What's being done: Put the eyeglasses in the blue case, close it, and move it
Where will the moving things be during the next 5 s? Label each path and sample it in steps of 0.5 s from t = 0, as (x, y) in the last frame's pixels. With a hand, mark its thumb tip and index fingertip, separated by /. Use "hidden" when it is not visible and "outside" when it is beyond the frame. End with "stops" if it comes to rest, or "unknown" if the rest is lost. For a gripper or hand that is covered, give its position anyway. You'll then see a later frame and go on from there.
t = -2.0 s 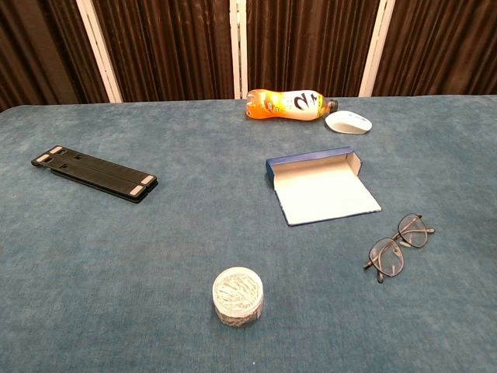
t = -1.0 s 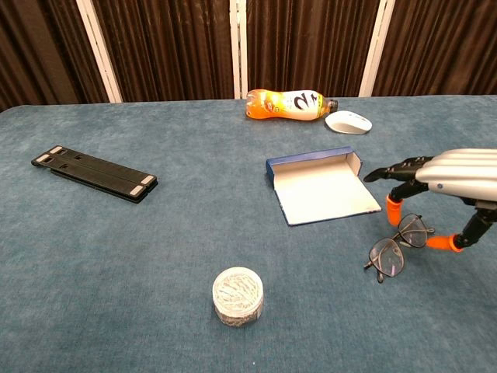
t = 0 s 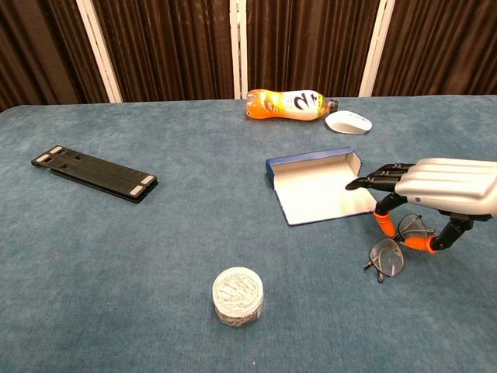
thin-framed eyeglasses: (399, 246) (399, 246) (397, 241) (360, 208) (323, 184) (312, 175) stops
five-fingered robot hand: (405, 242)/(391, 235) (400, 240)/(394, 237) (397, 233)/(394, 232) (363, 203)/(360, 202) (325, 181)/(323, 179) (312, 171)/(311, 169) (311, 167)/(310, 165) (315, 163)/(305, 146) (319, 166)/(294, 125) (328, 177)/(300, 129) (331, 176)/(304, 125)

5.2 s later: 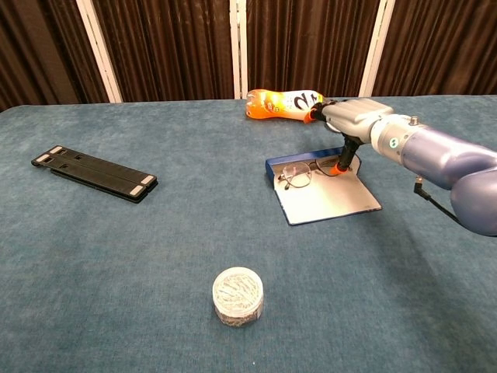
thin-framed eyeglasses: (312, 170) (312, 170) (312, 170) (312, 170) (312, 170) (312, 170) (311, 170) (310, 169) (305, 165) (302, 162) (308, 172)
blue glasses case: (322, 185) (322, 185) (322, 185) (322, 185) (322, 185) (321, 185) (321, 184) (319, 182) (310, 173) (304, 166) (310, 176)
five-fingered robot hand: (331, 173)/(305, 122) (336, 177)/(302, 123) (377, 214)/(332, 162) (367, 218)/(324, 169) (359, 217)/(319, 171) (355, 218)/(317, 176) (352, 218)/(319, 182) (349, 216)/(320, 183) (338, 200)/(315, 175) (329, 188)/(317, 177) (336, 193)/(331, 185)

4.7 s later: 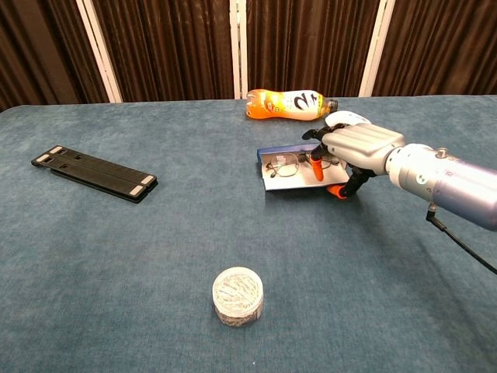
thin-framed eyeglasses: (302, 162) (311, 178) (338, 218) (314, 219) (300, 214) hidden hidden hidden hidden hidden hidden
blue glasses case: (304, 166) (314, 183) (350, 218) (325, 218) (306, 212) (303, 214) (301, 214) (301, 214) (301, 214) (305, 217) (305, 216)
five-fingered robot hand: (328, 188)/(320, 180) (341, 196)/(339, 189) (385, 214)/(380, 207) (355, 210)/(348, 203) (333, 197)/(326, 190) (321, 199)/(282, 157) (310, 191)/(252, 123) (322, 214)/(258, 152) (325, 235)/(266, 190) (314, 230)/(277, 204) (345, 215)/(289, 163)

